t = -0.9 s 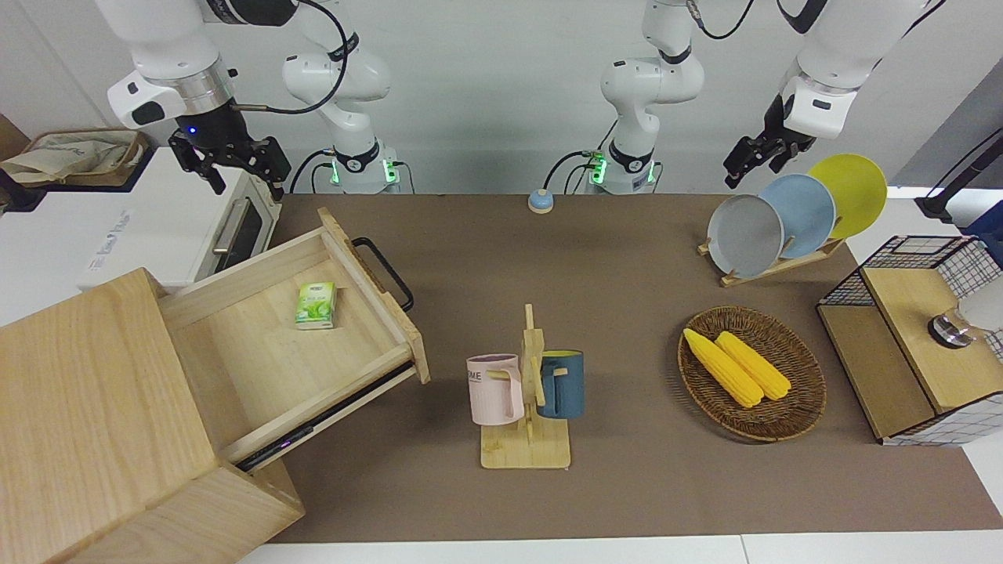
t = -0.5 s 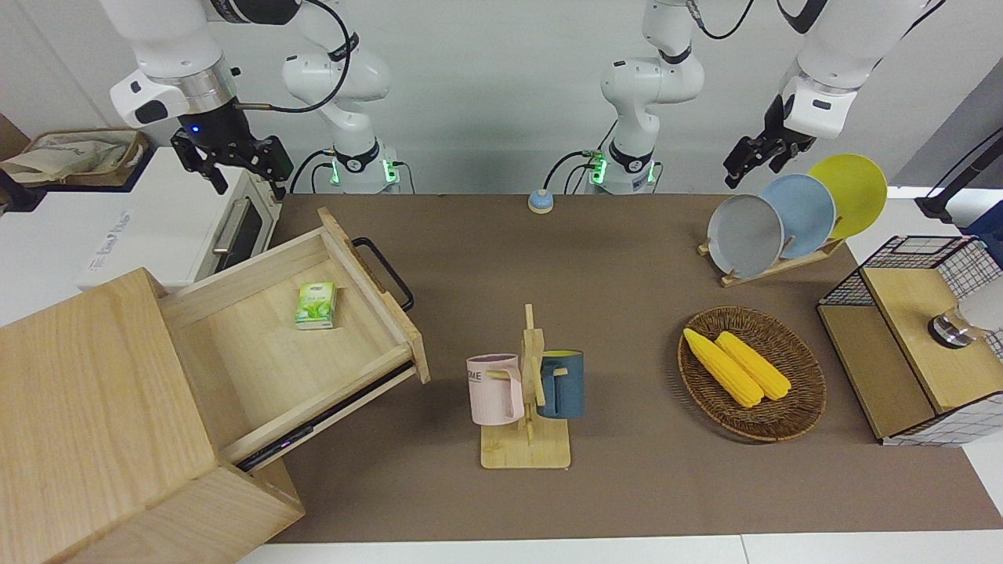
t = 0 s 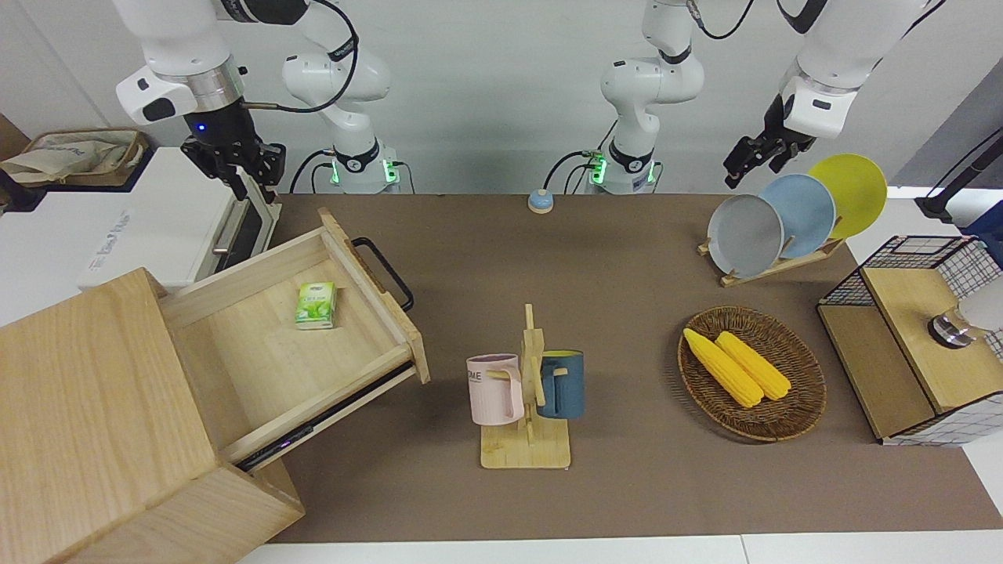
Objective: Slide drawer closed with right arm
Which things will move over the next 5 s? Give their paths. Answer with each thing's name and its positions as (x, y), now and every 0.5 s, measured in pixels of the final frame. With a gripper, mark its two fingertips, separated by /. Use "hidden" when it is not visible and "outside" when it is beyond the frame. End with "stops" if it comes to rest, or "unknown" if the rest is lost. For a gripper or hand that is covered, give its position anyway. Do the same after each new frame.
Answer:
wooden drawer with black handle: (290, 337) (290, 337) (290, 337) (290, 337) (290, 337) (290, 337) (290, 337) (290, 337) (287, 338) (273, 346) (245, 362)
small green box: (315, 306) (315, 306) (315, 306) (315, 306) (315, 306) (315, 306) (315, 306) (315, 306) (312, 307) (298, 315) (266, 331)
robot's right gripper: (245, 196)/(273, 199) (290, 193)/(290, 193) (347, 184)/(348, 184) (397, 189)/(398, 190) (428, 211)/(429, 212) (448, 234)/(448, 234) (443, 254)/(443, 255) (428, 268)/(428, 268) (411, 286)/(411, 286) (397, 298)/(397, 299) (371, 313)/(372, 313)

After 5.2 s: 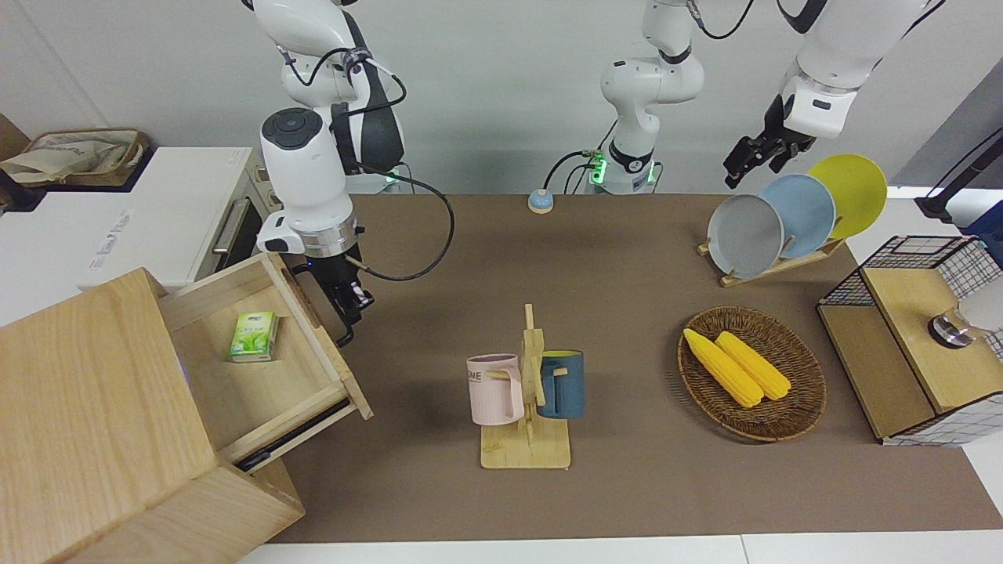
wooden drawer with black handle: (233, 368) (205, 383) (172, 401) (131, 423) (125, 427) stops
small green box: (254, 337) (223, 352) (188, 370) hidden hidden hidden hidden hidden hidden hidden hidden
robot's right gripper: (355, 321)/(356, 321) (328, 334)/(328, 334) (291, 344)/(291, 344) (252, 356)/(252, 356) (247, 362)/(247, 363) (245, 364)/(245, 364) (247, 363)/(248, 364) (278, 328)/(296, 340) (291, 277)/(334, 294) (272, 230)/(323, 237) (232, 209)/(284, 213)

